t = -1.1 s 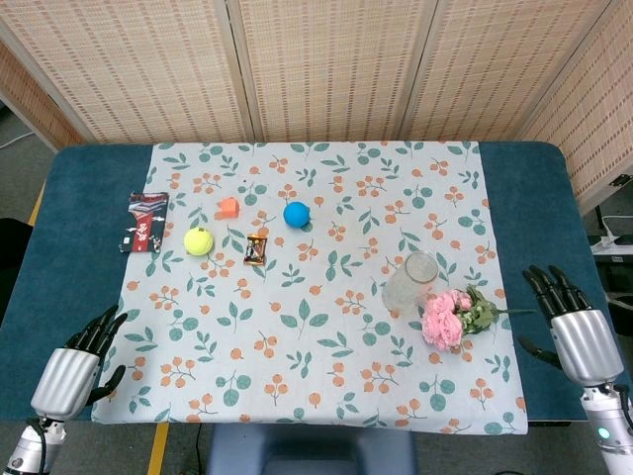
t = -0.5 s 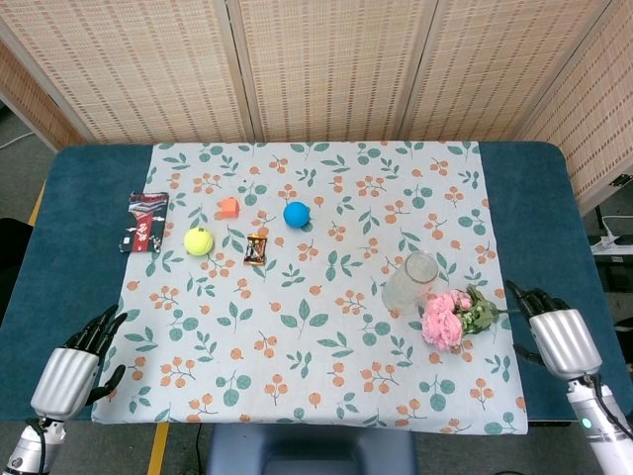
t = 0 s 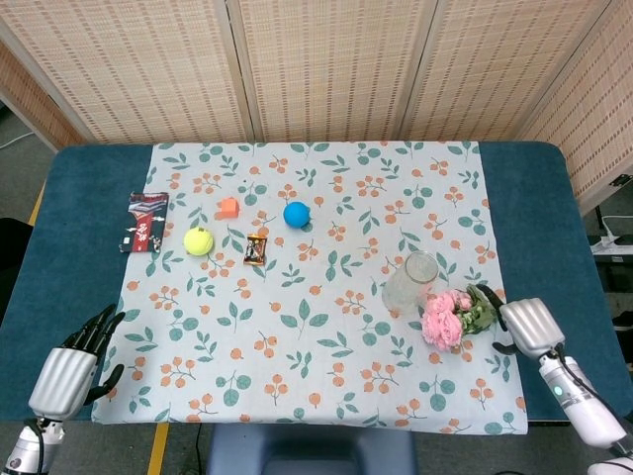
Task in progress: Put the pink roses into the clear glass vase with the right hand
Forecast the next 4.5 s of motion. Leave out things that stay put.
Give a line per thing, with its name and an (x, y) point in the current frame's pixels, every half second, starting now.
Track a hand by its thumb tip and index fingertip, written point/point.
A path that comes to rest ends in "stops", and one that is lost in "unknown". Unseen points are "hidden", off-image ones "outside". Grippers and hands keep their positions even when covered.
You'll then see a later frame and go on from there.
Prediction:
pink rose bouquet: (461, 317) (462, 326) (461, 331) (464, 348) (455, 307) (459, 270) (457, 259) (452, 265) (421, 297) (415, 296)
right robot hand: (494, 344)/(478, 285) (481, 340)/(467, 300) (480, 340)/(467, 310) (481, 355)/(463, 331) (471, 311)/(451, 281) (472, 275)/(452, 246) (468, 270)/(449, 241) (469, 277)/(451, 236) (477, 297)/(464, 220) (492, 305)/(494, 255)

